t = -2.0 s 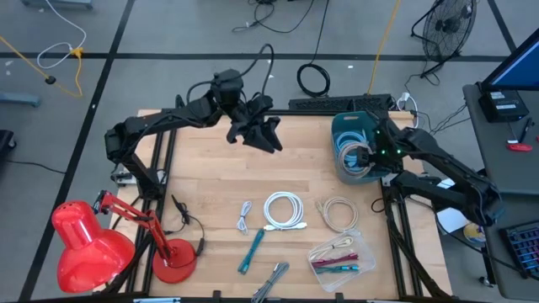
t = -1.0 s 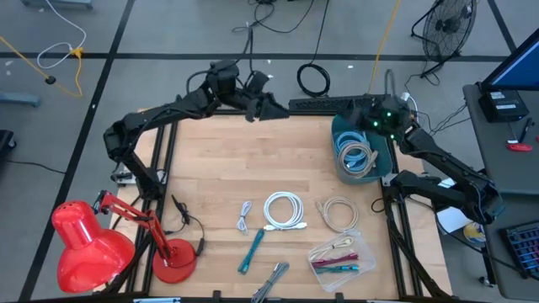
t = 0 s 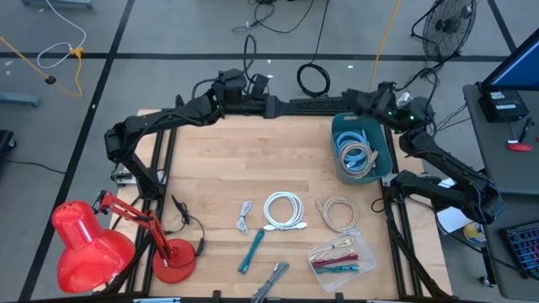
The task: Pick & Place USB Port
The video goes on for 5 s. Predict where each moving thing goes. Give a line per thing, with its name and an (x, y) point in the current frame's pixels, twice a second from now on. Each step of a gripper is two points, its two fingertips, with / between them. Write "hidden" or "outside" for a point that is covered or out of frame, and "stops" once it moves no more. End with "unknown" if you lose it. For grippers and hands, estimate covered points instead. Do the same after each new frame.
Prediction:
robot's left gripper: (296, 106)/(298, 107) (297, 110)/(299, 110) (297, 111)/(299, 112) (296, 115)/(298, 116) (296, 115)/(298, 116) (297, 120)/(300, 122) stops
robot's right gripper: (348, 90)/(342, 93) (341, 119)/(334, 117) (344, 144)/(336, 139) (349, 143)/(353, 136) (352, 144)/(358, 136) (355, 145)/(361, 137) (368, 147)/(375, 139) (366, 151)/(373, 144) (368, 151)/(371, 149) (368, 150)/(369, 149) (366, 150)/(366, 150)

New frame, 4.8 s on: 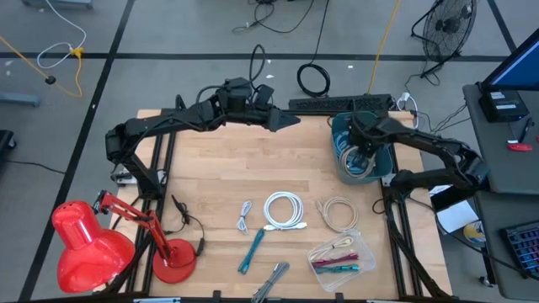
robot's left gripper: (297, 119)/(300, 120) (297, 119)/(300, 120) (297, 120)/(300, 122) (297, 121)/(300, 123) (295, 119)/(298, 121) (289, 117)/(290, 117) (247, 180)/(248, 186) (243, 198)/(251, 202) (237, 214)/(245, 216) (242, 226)/(251, 228) (243, 224)/(250, 225)
robot's right gripper: (367, 150)/(367, 150) (368, 145)/(368, 144) (368, 146)/(369, 143) (369, 146)/(372, 137) (360, 122)/(368, 113) (320, 133)/(325, 128) (306, 171)/(305, 165) (312, 194)/(309, 187) (328, 209)/(324, 200) (336, 216)/(331, 206) (339, 222)/(334, 211)

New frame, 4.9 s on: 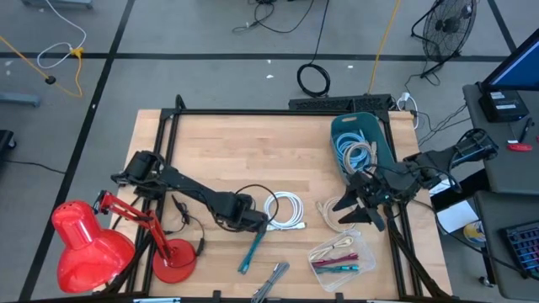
small white bundled cable: (246, 216) (254, 199) (269, 176) (286, 166) (294, 171) (296, 179) (298, 184) (313, 178) (347, 233) (343, 244) (340, 248)
robot's left gripper: (242, 224)/(251, 226) (254, 224)/(254, 224) (269, 183)/(269, 183) (286, 181)/(286, 181) (297, 192)/(297, 192) (296, 204)/(296, 204) (296, 205)/(296, 205) (291, 218)/(286, 221) (292, 220)/(288, 225) (291, 212)/(291, 217) (289, 210)/(290, 214)
robot's right gripper: (338, 221)/(333, 210) (338, 220)/(333, 210) (327, 196)/(326, 185) (318, 169)/(318, 159) (298, 184)/(296, 174) (299, 177)/(299, 165) (300, 173)/(299, 168) (316, 170)/(316, 169) (340, 222)/(339, 221) (344, 244)/(344, 243) (340, 250)/(339, 249)

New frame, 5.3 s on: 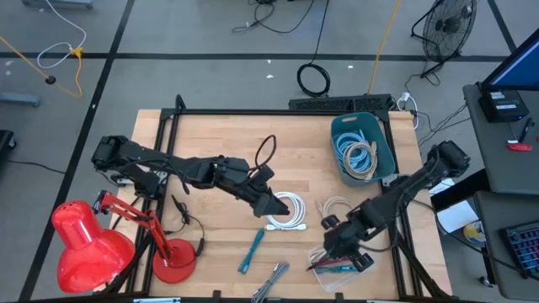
teal bundled cable: (251, 252) (251, 252) (251, 252) (251, 252) (251, 252) (251, 252) (251, 252) (251, 252) (251, 252) (251, 250) (255, 236)
robot's left gripper: (288, 209)/(290, 214) (288, 209)/(290, 214) (288, 209)/(290, 214) (288, 208)/(290, 213) (286, 196)/(290, 201) (257, 212)/(264, 218) (244, 249)/(252, 256) (239, 249)/(247, 256) (246, 248)/(253, 256) (248, 248)/(253, 254) (256, 241)/(257, 241)
robot's right gripper: (338, 255)/(337, 255) (335, 253)/(334, 252) (333, 249)/(333, 248) (336, 253)/(332, 245) (324, 251)/(320, 241) (321, 221)/(316, 210) (318, 215)/(314, 205) (315, 211)/(312, 201) (310, 215)/(307, 205) stops

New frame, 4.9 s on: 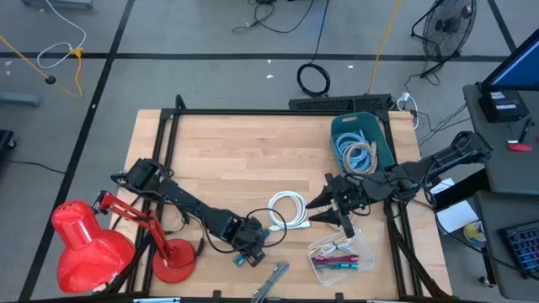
teal bundled cable: (252, 247) (269, 189) (281, 187) (283, 190) (283, 193) (283, 197) (285, 198) (286, 196) (286, 198) (287, 200) (294, 208)
robot's left gripper: (252, 249)/(253, 249) (272, 193)/(272, 194) (285, 188)/(286, 189) (289, 196)/(289, 196) (286, 194)/(286, 194) (285, 203)/(285, 203) (288, 204)/(288, 204) (289, 200)/(289, 201) (289, 201)/(289, 201) (289, 203)/(289, 207) (287, 213)/(273, 221)
robot's right gripper: (309, 218)/(306, 208) (306, 212)/(304, 203) (296, 195)/(293, 185) (289, 201)/(284, 189) (293, 202)/(288, 191) (291, 199)/(287, 188) (289, 196)/(285, 186) (287, 195)/(283, 187) (285, 192)/(285, 191) (286, 195)/(285, 194) (291, 205)/(290, 204)

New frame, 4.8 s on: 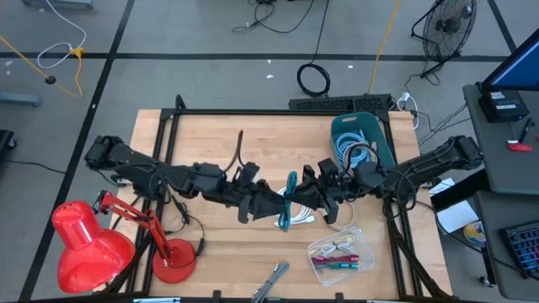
teal bundled cable: (287, 201) (305, 219) (323, 237) (337, 253) (339, 261) (341, 270) stops
robot's left gripper: (290, 202)/(288, 210) (284, 219)/(271, 229) (285, 210)/(283, 220) (284, 211)/(285, 221) (281, 212)/(283, 222) (282, 210)/(284, 220) (282, 208)/(285, 218) (281, 206)/(284, 216) (282, 199)/(287, 207) (265, 238)/(269, 248) (270, 248)/(277, 260)
robot's right gripper: (286, 196)/(285, 194) (323, 239)/(322, 238) (342, 254)/(341, 253) (336, 255)/(336, 253) (337, 267)/(336, 266) (341, 276)/(340, 275) (342, 279)/(340, 276) (340, 278)/(335, 269) (319, 244)/(316, 235) (318, 205)/(319, 197) (335, 195)/(335, 187)

